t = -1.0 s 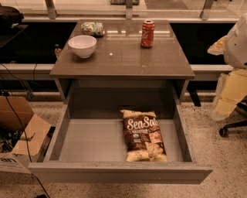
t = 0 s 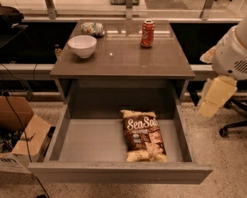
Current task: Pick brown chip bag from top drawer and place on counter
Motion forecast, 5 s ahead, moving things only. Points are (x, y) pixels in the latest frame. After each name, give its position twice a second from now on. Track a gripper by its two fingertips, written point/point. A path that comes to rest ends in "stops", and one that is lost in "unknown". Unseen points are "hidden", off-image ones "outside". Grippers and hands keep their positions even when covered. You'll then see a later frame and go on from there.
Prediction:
robot gripper: (200, 119)/(201, 59) (184, 122)/(190, 72) (171, 124)/(181, 81) (167, 125)/(176, 83) (150, 125)/(165, 90) (138, 127)/(154, 99) (128, 129)/(144, 105) (125, 130)/(140, 108) (122, 131)/(136, 111) (127, 128)/(133, 118) (135, 123)/(140, 115)

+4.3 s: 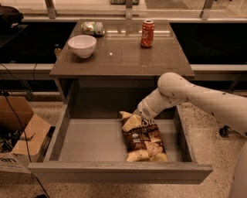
brown chip bag: (144, 138) (147, 136) (150, 134) (156, 126) (166, 105) (171, 77) (166, 56) (156, 45) (148, 47) (142, 49) (141, 53)
robot gripper: (124, 129)/(130, 119) (132, 125)/(137, 116) (140, 120)/(144, 113) (150, 110)/(153, 104) (164, 89)/(167, 82) (169, 58)/(173, 50) (164, 35)/(167, 28) (153, 23)/(156, 17) (143, 26)/(147, 20) (135, 28)/(139, 22) (131, 34)/(138, 22)

